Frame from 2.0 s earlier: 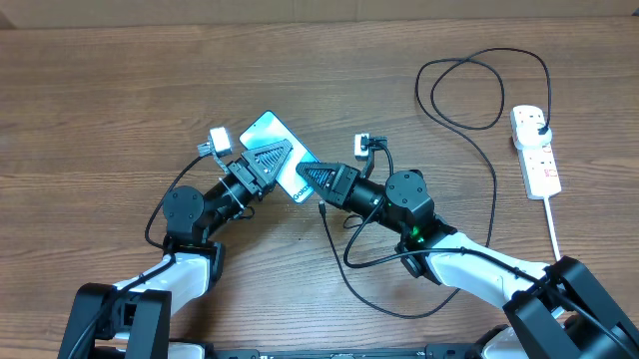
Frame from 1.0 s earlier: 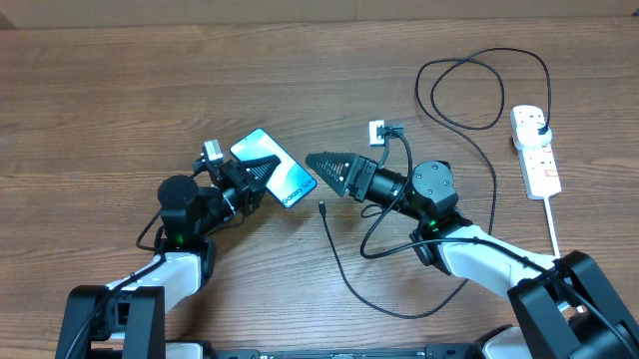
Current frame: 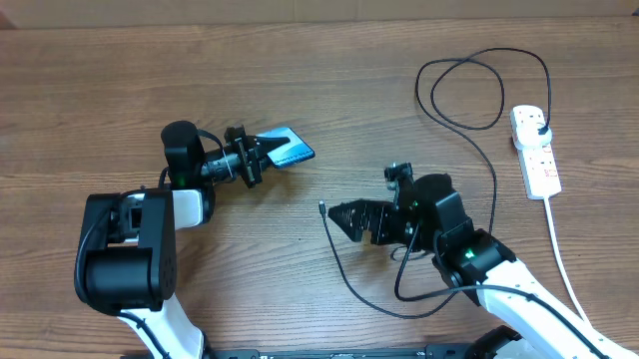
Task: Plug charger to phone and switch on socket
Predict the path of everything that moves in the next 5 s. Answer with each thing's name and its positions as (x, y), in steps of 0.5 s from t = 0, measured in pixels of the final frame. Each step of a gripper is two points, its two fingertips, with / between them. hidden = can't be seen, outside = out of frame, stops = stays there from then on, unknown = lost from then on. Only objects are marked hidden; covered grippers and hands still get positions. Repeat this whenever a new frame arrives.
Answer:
Galaxy smartphone: (283, 148) (285, 153) (286, 155) (286, 153) (286, 139) (286, 122) (285, 125) stops
robot's left gripper: (289, 144)/(289, 143) (294, 150)/(294, 149) (296, 152)/(295, 151) (296, 151)/(295, 151) (292, 134)/(292, 133) (291, 116)/(291, 115) stops
robot's right gripper: (334, 214)/(364, 213) (341, 224)/(379, 223) (342, 223)/(380, 222) (342, 223)/(380, 222) (335, 223)/(369, 213) (330, 224)/(362, 210) (322, 225)/(353, 207) (316, 224)/(345, 206) (312, 224)/(338, 208) (318, 222)/(335, 211) (321, 218)/(331, 212)

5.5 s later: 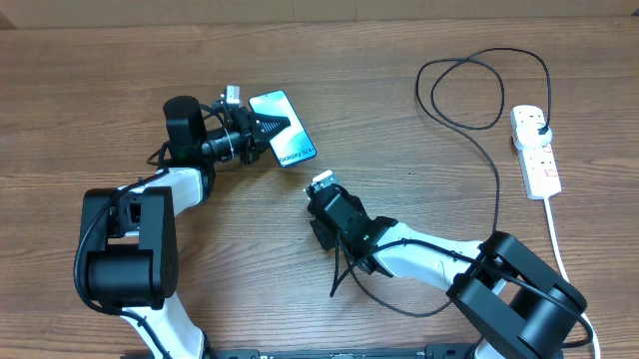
Galaxy smartphone: (283, 129) (284, 131) (286, 134) (294, 137) (299, 137) (299, 137) (299, 137) (299, 137) (299, 137) (298, 136) (293, 132)
robot's left gripper: (288, 123)/(288, 122) (288, 124)/(288, 124) (292, 128)/(292, 128) (302, 132)/(302, 132) (304, 132)/(304, 131) (304, 131)/(304, 131) stops
robot's right gripper: (326, 213)/(326, 213) (332, 222)/(332, 222) (327, 222)/(327, 222) (326, 205)/(326, 205) (313, 205)/(313, 205) (319, 198)/(319, 198) (316, 197)/(316, 197) (317, 194)/(317, 194) (319, 192)/(319, 192) (318, 193)/(318, 193) (297, 210)/(326, 193)

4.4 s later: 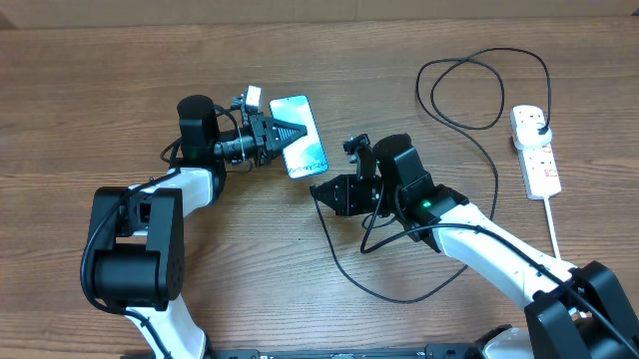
Galaxy smartphone: (299, 137) (294, 133) (288, 128) (287, 127) (276, 123) (271, 123) (270, 125) (271, 122) (275, 112) (270, 112) (256, 113)
robot's left gripper: (305, 131)/(305, 130) (302, 128)/(302, 128) (292, 121)/(292, 121) (292, 121)/(292, 121) (283, 117)/(283, 116) (272, 114)/(272, 113) (273, 117)/(273, 117) (275, 122)/(275, 121) (283, 105)/(283, 105) (273, 102)/(273, 102) (261, 107)/(261, 106)
robot's right gripper: (318, 193)/(318, 193) (299, 205)/(326, 191) (307, 219)/(337, 196) (313, 224)/(336, 205) (311, 220)/(331, 203) (312, 212)/(320, 206) (326, 198)/(326, 198) (316, 203)/(316, 203) (308, 205)/(308, 205) (305, 202)/(334, 183) (312, 206)/(332, 191)

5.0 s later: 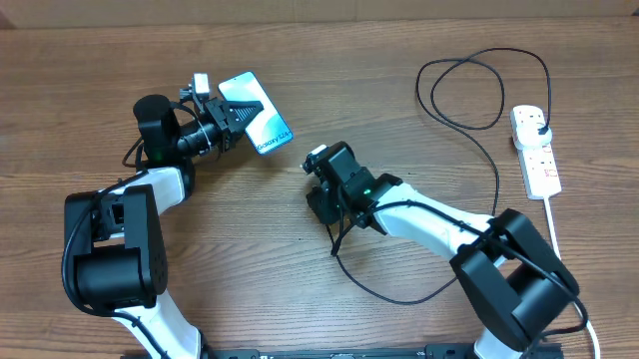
Galaxy smartphone: (256, 113) (251, 115) (250, 118) (252, 122) (265, 123) (282, 123) stops
robot's left gripper: (261, 107)/(261, 106) (255, 109)/(255, 109) (255, 112)/(255, 112) (258, 116)/(258, 116) (270, 111)/(270, 111) (288, 117)/(288, 117) stops
robot's right gripper: (313, 204)/(332, 190) (310, 208)/(321, 199) (320, 201)/(320, 201) (311, 191)/(311, 191) (304, 202)/(304, 202) (307, 190)/(307, 190) (307, 184)/(307, 184) stops

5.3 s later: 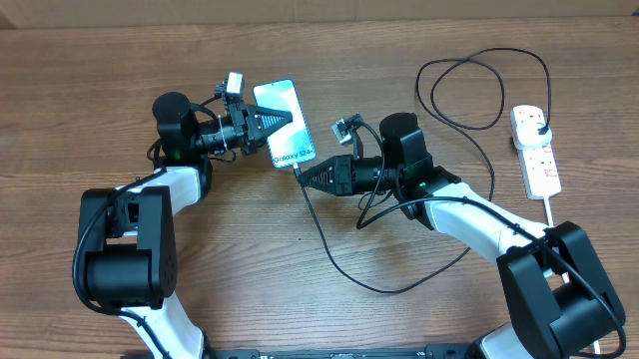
robot's left gripper: (290, 118)/(290, 117) (290, 117)/(290, 117) (290, 117)/(290, 116) (290, 116)/(290, 116) (297, 117)/(297, 116) (297, 118)/(297, 117) (299, 121)/(299, 121) (300, 125)/(300, 124) stops

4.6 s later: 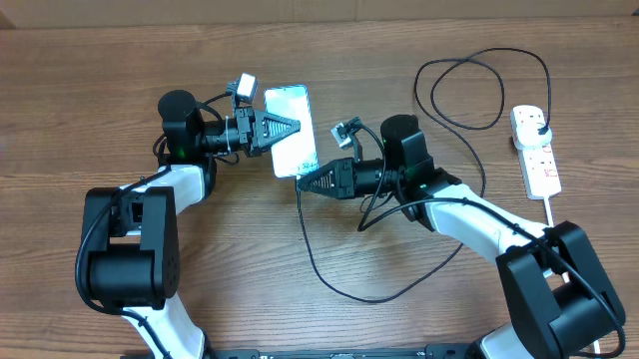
Galaxy smartphone: (292, 131) (292, 131) (295, 139) (298, 146) (298, 146) (297, 145) (297, 145) (297, 143) (297, 140) (294, 136) (284, 130)
robot's left gripper: (300, 128)/(300, 128) (300, 128)/(300, 128) (306, 140)/(306, 140) (306, 142)/(306, 141) (306, 142)/(306, 142) (306, 142)/(306, 142) (305, 141)/(305, 141) (305, 141)/(305, 141) (305, 135)/(305, 135) (305, 134)/(305, 134) (283, 119)/(283, 119)
robot's right gripper: (305, 182)/(305, 182) (308, 181)/(308, 181) (309, 179)/(315, 177) (310, 189)/(317, 185) (303, 216)/(315, 204) (292, 207)/(303, 197) (298, 205)/(298, 204) (298, 209)/(298, 209) (301, 206)/(301, 206) (299, 208)/(299, 208) (325, 196)/(325, 196)

